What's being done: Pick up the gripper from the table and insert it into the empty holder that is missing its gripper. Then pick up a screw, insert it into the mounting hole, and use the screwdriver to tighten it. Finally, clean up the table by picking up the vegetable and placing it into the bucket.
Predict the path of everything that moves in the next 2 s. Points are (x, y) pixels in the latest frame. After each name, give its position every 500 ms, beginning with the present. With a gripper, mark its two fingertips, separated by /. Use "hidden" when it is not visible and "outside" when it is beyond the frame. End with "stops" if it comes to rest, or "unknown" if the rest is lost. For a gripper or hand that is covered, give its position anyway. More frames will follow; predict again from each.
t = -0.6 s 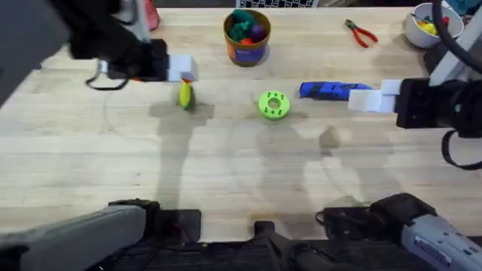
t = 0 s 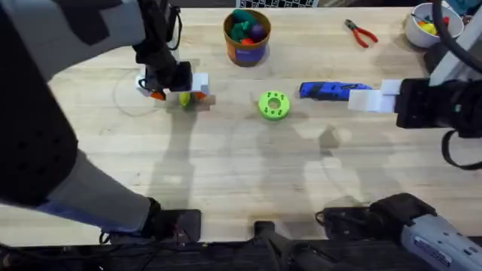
yellow toy corn: (185, 94) (182, 96) (203, 71) (225, 46) (242, 26)
robot's left gripper: (170, 99)/(202, 96) (187, 102)/(188, 102) (187, 69)/(187, 69) outside (247, 24)/(249, 24)

